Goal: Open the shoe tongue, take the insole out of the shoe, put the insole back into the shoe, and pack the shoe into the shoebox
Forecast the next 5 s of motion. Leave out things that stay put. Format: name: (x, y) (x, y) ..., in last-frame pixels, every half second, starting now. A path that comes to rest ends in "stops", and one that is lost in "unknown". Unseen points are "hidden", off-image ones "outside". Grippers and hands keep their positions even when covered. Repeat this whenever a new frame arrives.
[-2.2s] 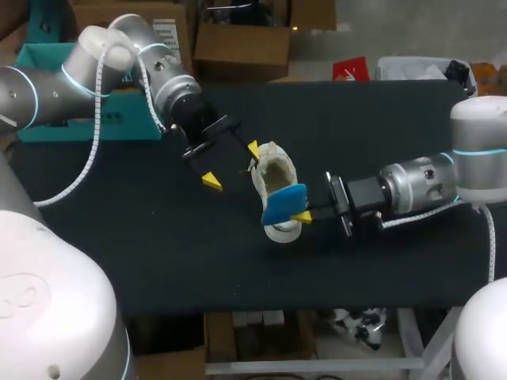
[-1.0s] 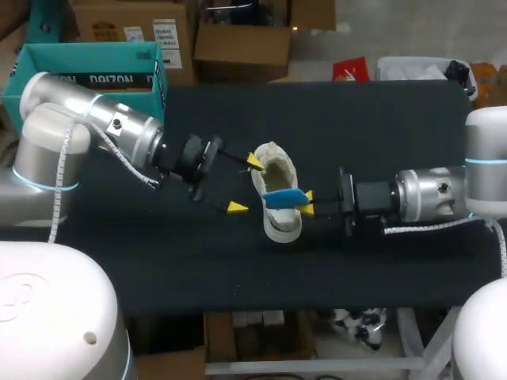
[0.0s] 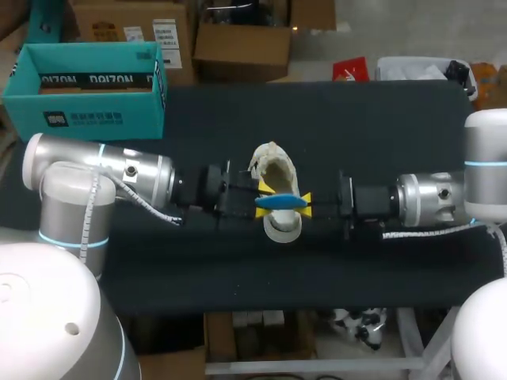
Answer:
robot's left gripper: (266, 199) (269, 199) (268, 197) (270, 195) (266, 195) (262, 189) (267, 189) (271, 187) stops

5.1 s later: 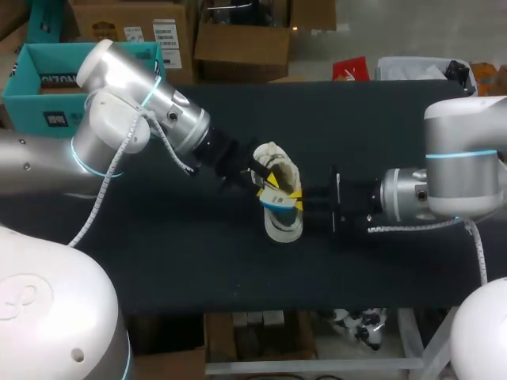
robot's left gripper: (270, 186) (267, 194) (268, 195) (268, 196) (269, 191) (271, 192) (275, 196) (275, 198) (273, 191) (275, 194) (276, 196)

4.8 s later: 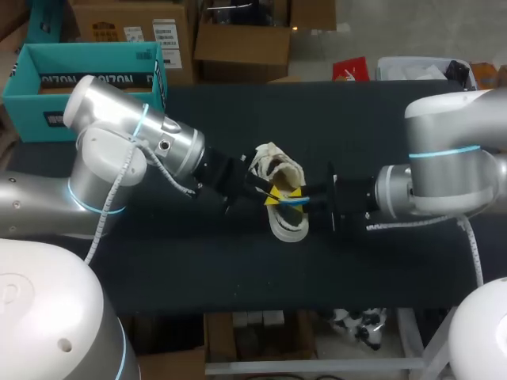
robot's left gripper: (276, 196) (275, 195) (273, 196) (272, 193) (265, 188) (250, 181) (233, 180) (222, 176) (214, 171) (213, 177) (218, 179)
robot's right gripper: (296, 202) (296, 208) (297, 206) (296, 204) (299, 210) (296, 212) (292, 208) (289, 215) (287, 222) (293, 214) (311, 208)

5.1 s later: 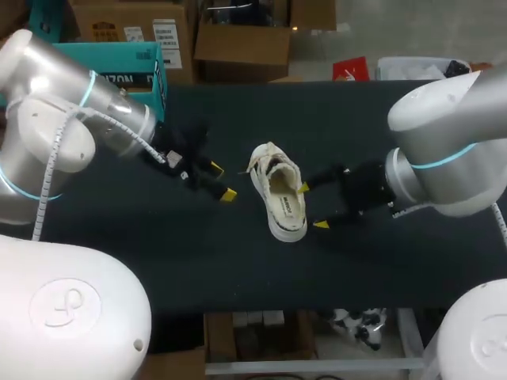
black and white canvas sneaker: (278, 192) (278, 192) (278, 192) (278, 192) (278, 192) (278, 192) (278, 192) (265, 187) (255, 180) (224, 151) (188, 117)
blue and white insole: (280, 194) (280, 194) (280, 194) (280, 194) (280, 194) (280, 194) (280, 194) (266, 189) (256, 184) (225, 156) (188, 123)
robot's left gripper: (223, 180) (240, 193) (247, 189) (256, 192) (266, 186) (268, 181) (267, 185) (253, 178) (243, 172) (237, 140) (183, 76)
robot's right gripper: (314, 207) (345, 199) (353, 199) (368, 196) (378, 196) (386, 201) (388, 204) (392, 191) (389, 179) stops

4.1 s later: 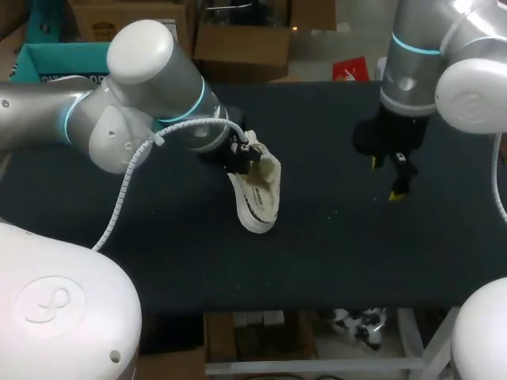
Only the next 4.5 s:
black and white canvas sneaker: (253, 179) (217, 144) (181, 110) (144, 75) (129, 70) (114, 65) (96, 64) (80, 66) (83, 72) (90, 90)
blue and white insole: (254, 183) (217, 150) (180, 116) (143, 83) (128, 78) (113, 73) (95, 72) (79, 74) (83, 80) (90, 98)
robot's left gripper: (242, 170) (231, 126) (171, 66) (129, 47) (129, 52) (98, 31) (73, 35) (59, 39) (65, 53) (75, 72)

